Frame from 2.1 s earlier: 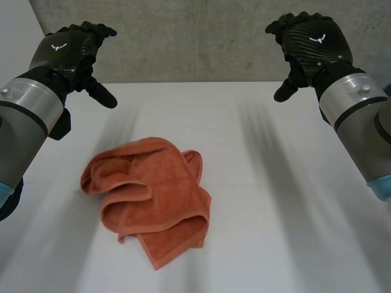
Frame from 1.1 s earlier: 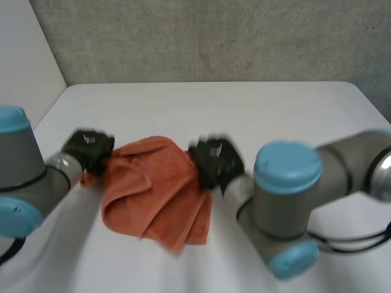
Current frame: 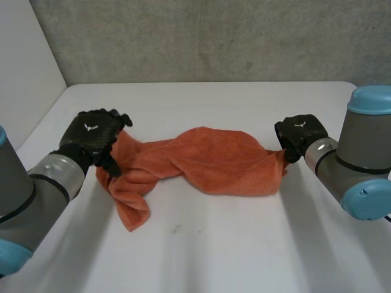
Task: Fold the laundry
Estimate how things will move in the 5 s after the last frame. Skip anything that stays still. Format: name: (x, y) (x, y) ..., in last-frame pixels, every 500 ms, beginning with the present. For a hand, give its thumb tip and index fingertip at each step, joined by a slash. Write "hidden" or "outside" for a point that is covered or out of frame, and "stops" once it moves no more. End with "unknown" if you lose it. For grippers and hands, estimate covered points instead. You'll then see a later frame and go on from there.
orange towel: (192, 166) (198, 164) (204, 162) (200, 163) (193, 166) (192, 167) (199, 167) (200, 143) (174, 65) (201, 156) (207, 156)
left robot hand: (117, 174)/(130, 124) (122, 172)/(130, 136) (128, 170)/(130, 149) (128, 164)/(129, 147) (127, 158)/(128, 141) (126, 158)/(128, 140) (122, 172)/(126, 155) (109, 157)/(115, 141) (83, 53)/(88, 40) (118, 183)/(128, 160) (120, 188)/(130, 163)
right robot hand: (290, 160)/(283, 148) (307, 150)/(300, 138) (323, 140)/(318, 128) (306, 162)/(295, 139) (281, 193)/(262, 155) (274, 197)/(253, 164) (292, 187)/(274, 162) (318, 173)/(304, 155) outside (301, 161)/(296, 148) (317, 155)/(313, 141)

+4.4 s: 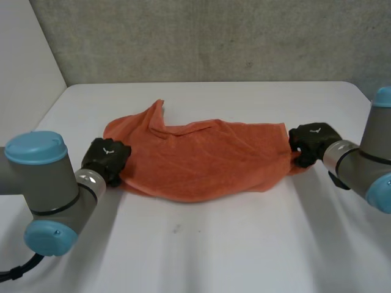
orange towel: (200, 156) (206, 156) (211, 155) (211, 154) (231, 164) (194, 38) (211, 120) (219, 149) stops
left robot hand: (118, 182)/(127, 160) (120, 187)/(130, 162) (122, 193)/(132, 165) (126, 184)/(134, 166) (101, 167)/(111, 145) outside (111, 157)/(120, 133) (112, 156)/(122, 130) (111, 153)/(120, 126) (113, 155)/(121, 129) (113, 164)/(123, 139)
right robot hand: (298, 162)/(293, 149) (313, 156)/(309, 143) (329, 150)/(326, 136) (330, 151)/(326, 139) (351, 184)/(332, 166) (369, 42)/(360, 31) (328, 136)/(319, 123) (316, 165)/(307, 132) (296, 209)/(288, 186) (293, 195)/(284, 171) (304, 185)/(293, 167)

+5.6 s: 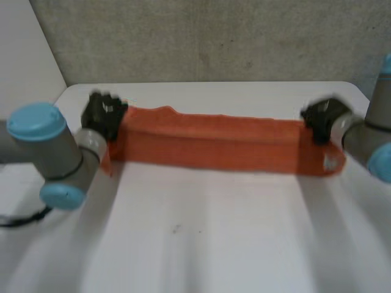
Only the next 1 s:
orange towel: (221, 140) (217, 32) (202, 148)
left robot hand: (114, 138)/(124, 115) (92, 65)/(101, 34) (111, 181)/(122, 157)
right robot hand: (319, 140)/(307, 125) (336, 67)/(329, 45) (309, 175)/(301, 160)

